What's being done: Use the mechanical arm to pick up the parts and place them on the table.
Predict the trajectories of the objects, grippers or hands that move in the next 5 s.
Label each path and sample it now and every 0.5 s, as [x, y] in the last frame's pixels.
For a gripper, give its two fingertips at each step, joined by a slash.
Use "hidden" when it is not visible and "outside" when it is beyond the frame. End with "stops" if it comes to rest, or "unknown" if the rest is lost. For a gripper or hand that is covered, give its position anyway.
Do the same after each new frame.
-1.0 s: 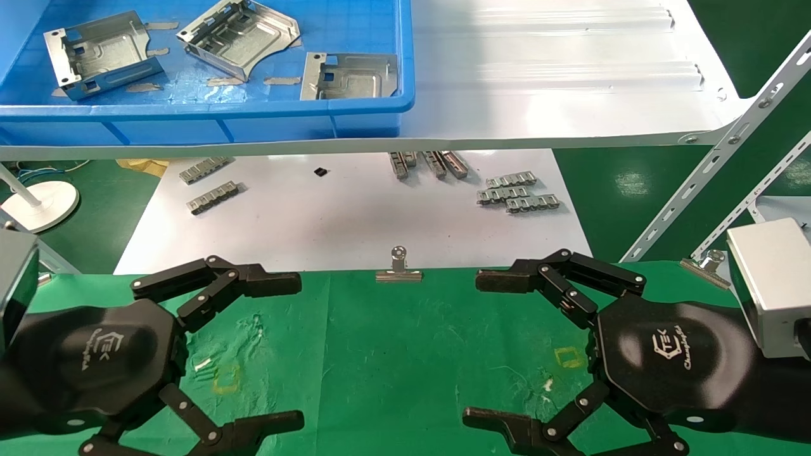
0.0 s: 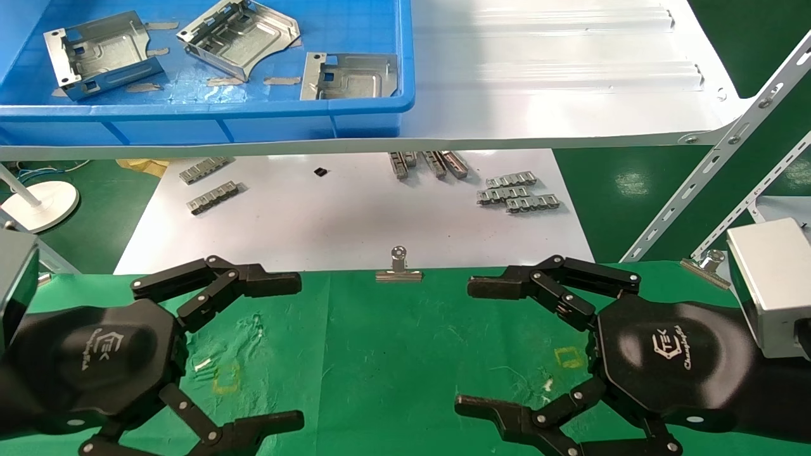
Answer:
silver metal bracket: [238, 37] [238, 37] [238, 37] [238, 37] [238, 37] [239, 37] [241, 36] [247, 29] [251, 31] [238, 174] [226, 318]
robot's left gripper: [299, 403]/[297, 290] [299, 403]/[297, 290] [297, 386]/[292, 276] [289, 108]/[254, 45] outside [249, 18]/outside [242, 21]/[208, 4] [232, 9]/[219, 2] outside [276, 131]/[273, 119] [245, 312]/[247, 303]
robot's right gripper: [468, 412]/[471, 289] [455, 384]/[459, 307] [449, 355]/[451, 331] [449, 346]/[449, 339] [449, 346]/[449, 339] [449, 346]/[449, 339] [449, 356]/[451, 331] [455, 384]/[458, 308] [468, 412]/[471, 289] [474, 421]/[476, 284] [474, 421]/[476, 284]

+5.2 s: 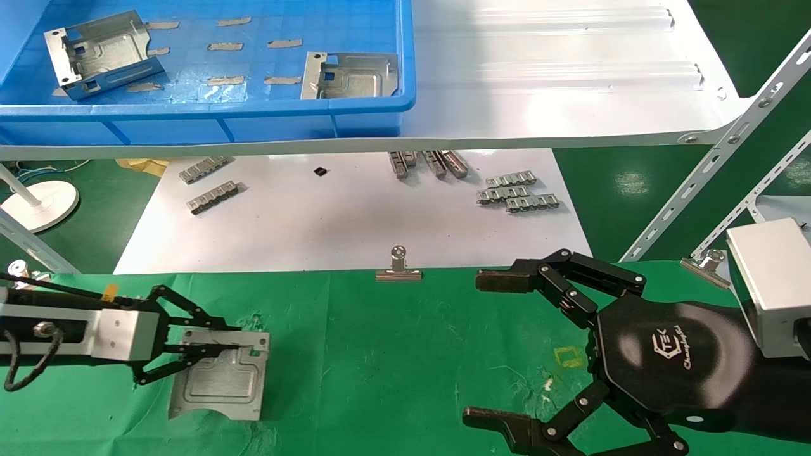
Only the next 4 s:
robot's left gripper: [231, 332]/[232, 323] [235, 337]/[236, 324] [248, 340]/[245, 312] [250, 347]/[243, 297] [266, 335]/[255, 274] [280, 329]/[268, 261] [292, 348]/[282, 263] [300, 405]/[297, 290] [300, 409]/[298, 293]

